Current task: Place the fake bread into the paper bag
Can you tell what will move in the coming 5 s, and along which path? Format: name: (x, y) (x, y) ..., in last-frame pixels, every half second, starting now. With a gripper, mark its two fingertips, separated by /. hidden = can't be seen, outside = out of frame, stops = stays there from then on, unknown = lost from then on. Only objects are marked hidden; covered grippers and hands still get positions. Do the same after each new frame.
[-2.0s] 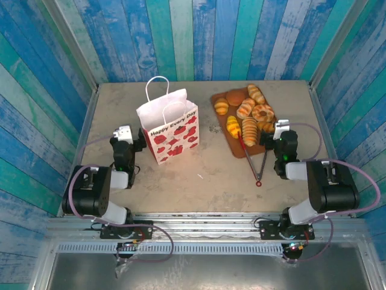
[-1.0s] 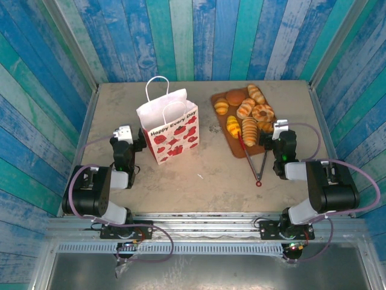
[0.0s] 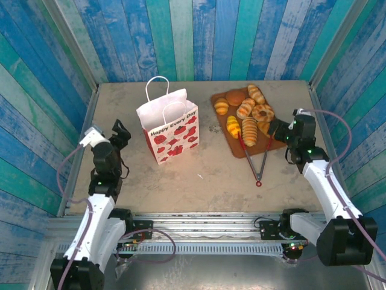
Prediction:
red-tipped tongs: (256, 157) (257, 156) (257, 155) (257, 155) (267, 145) (272, 124) (270, 102) (265, 94) (259, 95) (257, 96) (251, 100)
robot's left gripper: (103, 134)/(118, 121) (120, 153)/(134, 140) (122, 154)/(136, 141) (122, 155)/(136, 142) (103, 128)/(121, 118) (113, 104)/(133, 101) (166, 98)/(184, 102) (217, 97)/(238, 106) (236, 98)/(255, 103) (247, 101)/(256, 104) (248, 101)/(254, 103)
robot's right gripper: (272, 122)/(293, 130) (261, 151)/(273, 157) (261, 161)/(267, 164) (263, 162)/(264, 163) (271, 156)/(273, 157) (274, 137)/(276, 138) (268, 116)/(269, 118) (262, 109)/(263, 110) (256, 110)/(258, 111) (255, 110)/(256, 111) (253, 111)/(254, 112)

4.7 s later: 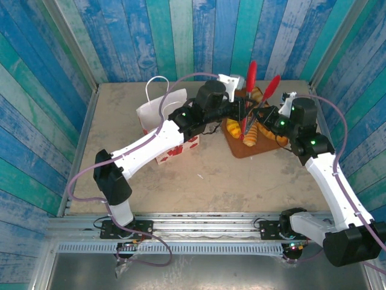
red-tipped tongs: (256, 97) (247, 102) (238, 107) (231, 109) (227, 99) (226, 95) (225, 95) (224, 95) (226, 98) (237, 101) (251, 105)
robot's left gripper: (248, 102)/(255, 103) (248, 101)/(253, 102) (247, 102)/(251, 103) (221, 110)/(224, 110) (219, 95)/(221, 94) (219, 97)/(222, 95) (219, 97)/(221, 95) (219, 97)/(221, 95) (218, 97)/(222, 95) (203, 96)/(215, 92) (140, 73)/(164, 70)
robot's right gripper: (254, 110)/(255, 112) (253, 112)/(254, 113) (251, 111)/(255, 114) (257, 112)/(274, 117) (234, 121)/(251, 119) (221, 108)/(239, 105) (218, 108)/(237, 105) (217, 109)/(234, 106) (218, 109)/(230, 108) (230, 112)/(242, 111) (245, 115)/(258, 115)

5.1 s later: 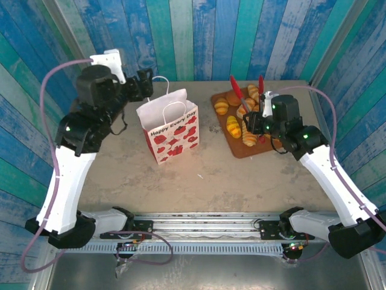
red and white paper bag: (169, 126) (169, 126) (169, 126) (169, 126) (175, 123) (178, 117) (182, 115) (187, 120) (187, 125) stops
red-tipped tongs: (252, 106) (251, 108) (252, 109) (252, 110) (252, 110) (252, 110) (253, 112) (255, 115) (257, 118) (260, 122) (266, 132)
robot's left gripper: (127, 74)/(152, 71) (131, 95)/(154, 99) (139, 100)/(158, 106) (147, 101)/(159, 105) (156, 103)/(156, 103) (153, 105)/(153, 105) (163, 110)/(163, 110) (168, 118)/(168, 118) (161, 120)/(174, 114) (143, 113)/(164, 108) (117, 117)/(139, 114)
robot's right gripper: (245, 116)/(258, 116) (244, 119)/(257, 119) (245, 120)/(258, 120) (245, 121)/(258, 120) (245, 121)/(257, 120) (245, 121)/(257, 120) (247, 122)/(259, 122) (249, 126)/(262, 126) (250, 126)/(262, 125) (253, 128)/(266, 128) (258, 140)/(271, 140)

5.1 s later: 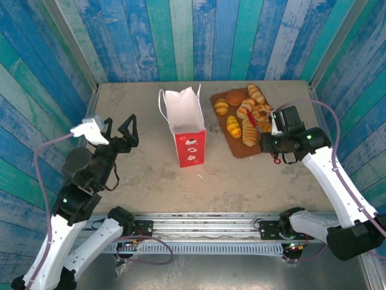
red-tipped tongs: (267, 135) (265, 145) (259, 150) (255, 151) (254, 151) (257, 150) (262, 146) (269, 142) (276, 132) (275, 119) (260, 107)
long striped bread loaf: (250, 132) (250, 132) (250, 132) (250, 132) (250, 132) (251, 132) (256, 125) (264, 117) (273, 102) (271, 83) (251, 65)
robot's left gripper: (112, 118)/(135, 116) (103, 124)/(127, 120) (104, 125)/(127, 122) (104, 126)/(127, 122) (103, 126)/(127, 122) (103, 126)/(127, 122) (115, 120)/(137, 116) (120, 109)/(142, 105) (124, 107)/(144, 104) (129, 108)/(146, 104) (152, 103)/(167, 102)
robot's right gripper: (260, 143)/(273, 143) (259, 153)/(272, 154) (255, 160)/(267, 161) (251, 160)/(263, 161) (250, 161)/(260, 162) (254, 160)/(261, 160) (259, 159)/(265, 159) (265, 151)/(271, 151) (272, 141)/(278, 142) (270, 131)/(276, 131) (257, 120)/(263, 119)

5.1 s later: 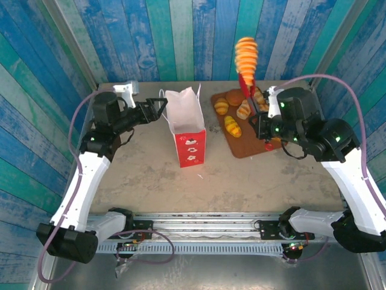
red-tipped tongs: (256, 105) (223, 113) (212, 121) (208, 129) (204, 137) (201, 129) (200, 118) (198, 107) (250, 86) (249, 105) (248, 123)
long striped bread loaf: (246, 62) (206, 69) (195, 80) (191, 91) (188, 103) (186, 114) (185, 125) (185, 135) stops
robot's left gripper: (153, 103)/(167, 101) (154, 101)/(163, 98) (157, 101)/(159, 101) (157, 103)/(158, 103) (157, 104)/(158, 104) (157, 104)/(158, 104) (157, 104)/(159, 104) (155, 105)/(162, 103) (142, 103)/(159, 98) (118, 111)/(137, 106) (120, 120)/(139, 115)
robot's right gripper: (250, 119)/(255, 119) (217, 127)/(222, 126) (201, 141)/(206, 140) (198, 149)/(203, 147) (201, 151)/(206, 149) (199, 150)/(208, 148) (198, 147)/(207, 145) (195, 124)/(204, 120) (241, 105)/(250, 103) (252, 131)/(262, 132) (248, 150)/(257, 150)

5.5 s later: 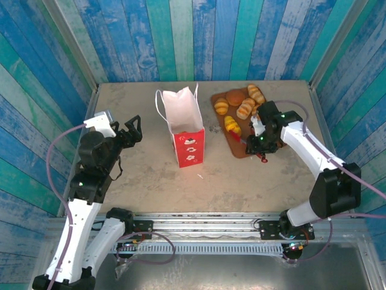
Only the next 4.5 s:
red-tipped tongs: (247, 142) (244, 140) (242, 138) (244, 138) (250, 134) (248, 127) (236, 119) (226, 116) (215, 119) (203, 125)
yellow bread roll: (232, 126) (232, 126) (232, 126) (232, 124) (234, 112) (229, 94) (215, 81) (206, 73) (195, 77) (181, 88)
robot's left gripper: (119, 122)/(139, 117) (119, 123)/(139, 118) (119, 123)/(140, 118) (120, 123)/(140, 118) (119, 123)/(140, 118) (121, 122)/(141, 117) (124, 115)/(143, 110) (141, 106)/(157, 102) (153, 105)/(162, 101) (155, 107)/(157, 106)
robot's right gripper: (247, 153)/(257, 152) (244, 151)/(253, 150) (242, 150)/(250, 149) (245, 148)/(249, 147) (249, 141)/(254, 141) (247, 139)/(252, 137) (237, 127)/(242, 125) (227, 127)/(232, 124) (210, 137)/(214, 135) (200, 138)/(204, 136)

